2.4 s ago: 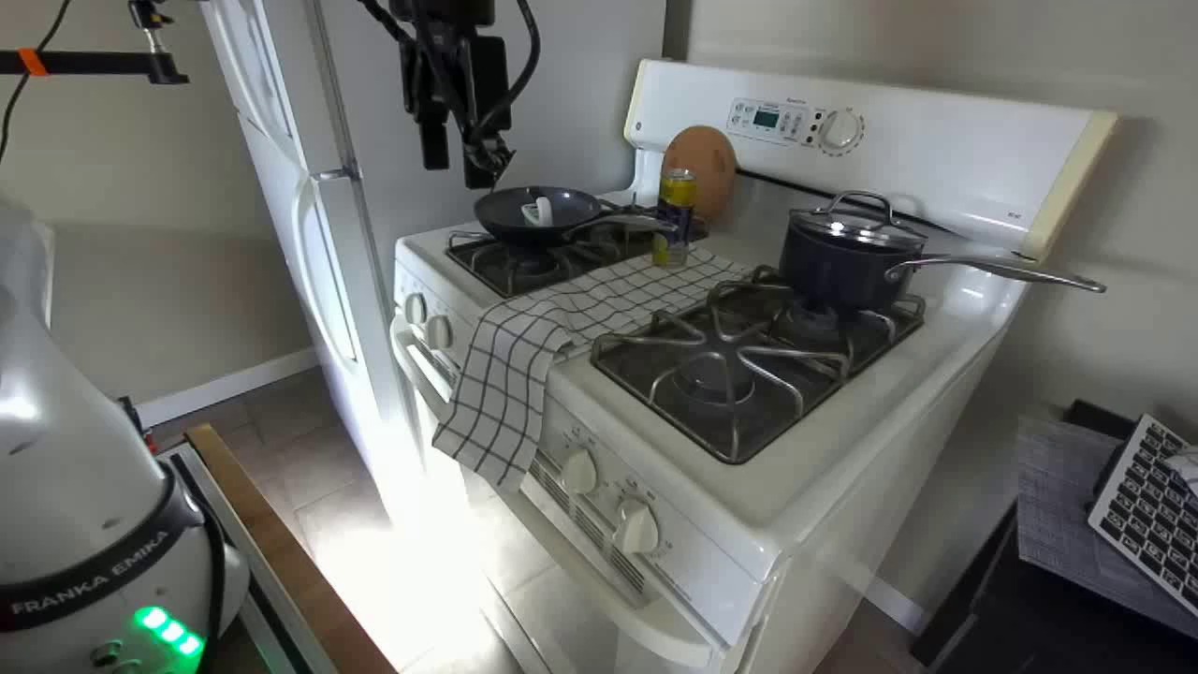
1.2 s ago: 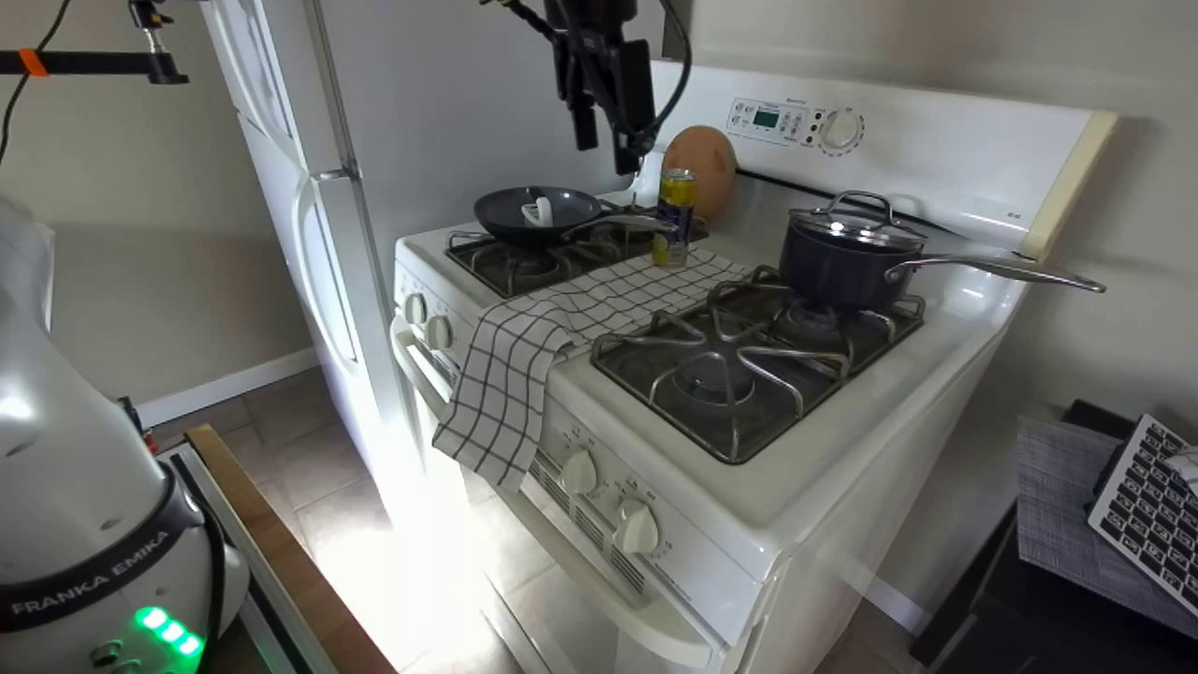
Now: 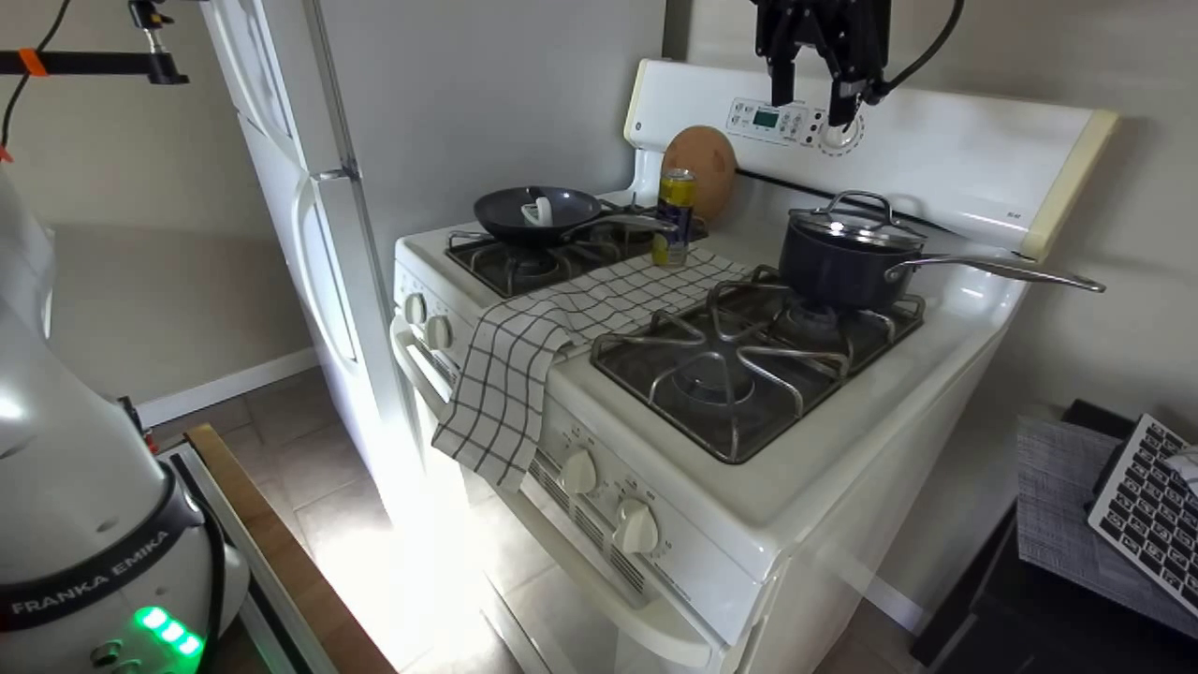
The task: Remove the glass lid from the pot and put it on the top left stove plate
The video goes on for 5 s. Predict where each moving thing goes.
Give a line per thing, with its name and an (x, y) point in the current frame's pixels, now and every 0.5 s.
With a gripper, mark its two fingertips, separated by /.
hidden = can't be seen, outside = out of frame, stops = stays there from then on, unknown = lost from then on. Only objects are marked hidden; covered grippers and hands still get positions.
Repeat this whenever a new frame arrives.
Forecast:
glass lid: (857, 225) (857, 225) (857, 225) (857, 225) (858, 225) (858, 226) (861, 219) (870, 192) (847, 157) (787, 118) (748, 115)
gripper: (842, 123)/(786, 107) (881, 163)/(845, 137) (905, 164)/(874, 136) (889, 189)/(857, 168) (869, 204)/(854, 196) (864, 213)/(850, 206) (860, 218)/(854, 214) (872, 187)/(865, 184) (851, 145)/(844, 142) (787, 106)/(779, 104) (754, 101)/(746, 100)

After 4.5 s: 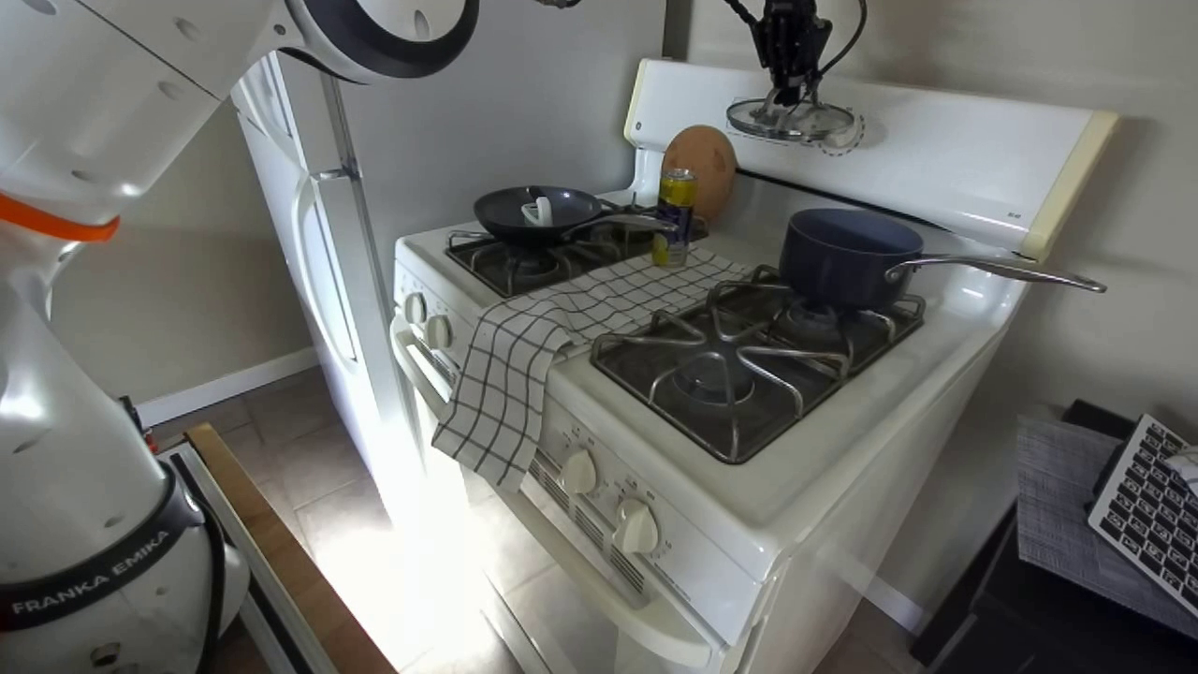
glass lid: (790, 118) (751, 115) (712, 112) (661, 110) (634, 130) (633, 155) (633, 177) (628, 193) (623, 196) stops
gripper: (792, 106)/(785, 104) (754, 101)/(746, 100) (733, 106)/(725, 105) (660, 95)/(652, 94) (637, 122)/(629, 121) (637, 148)/(630, 147) (637, 172)/(631, 170) (634, 191)/(629, 189) (626, 202)/(621, 199) stops

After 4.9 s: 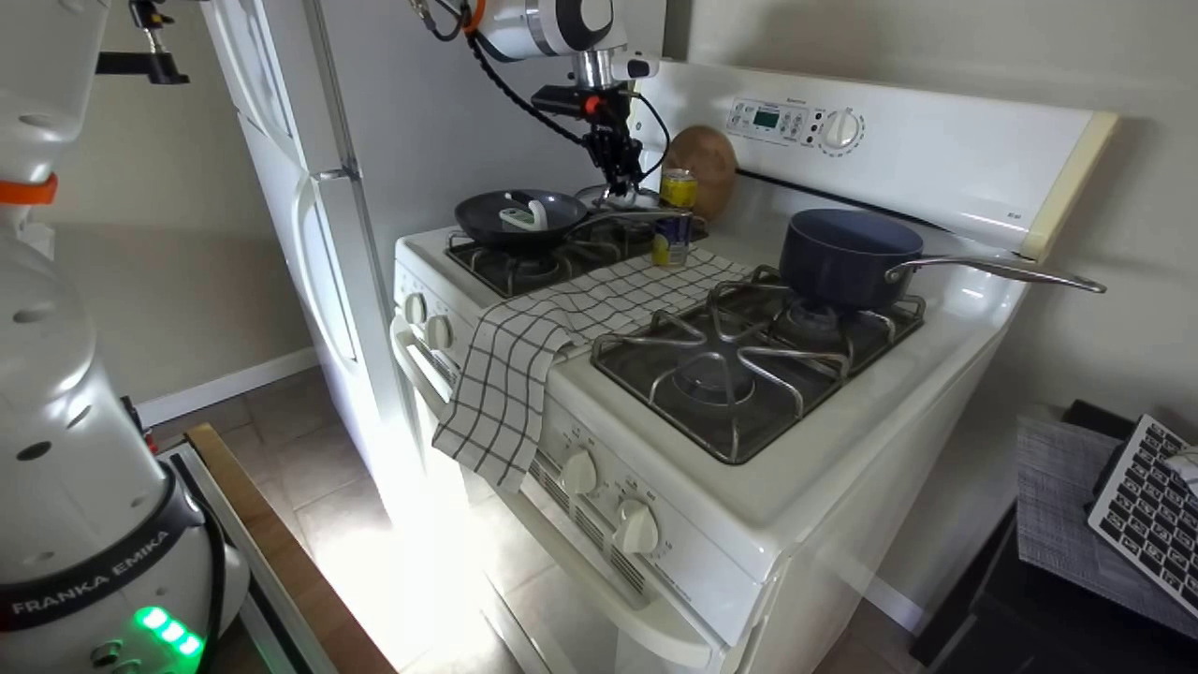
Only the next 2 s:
gripper: (621, 194)/(615, 193) (625, 199)/(619, 198) (628, 202)/(620, 200) (645, 183)/(619, 178) (690, 85)/(654, 75)

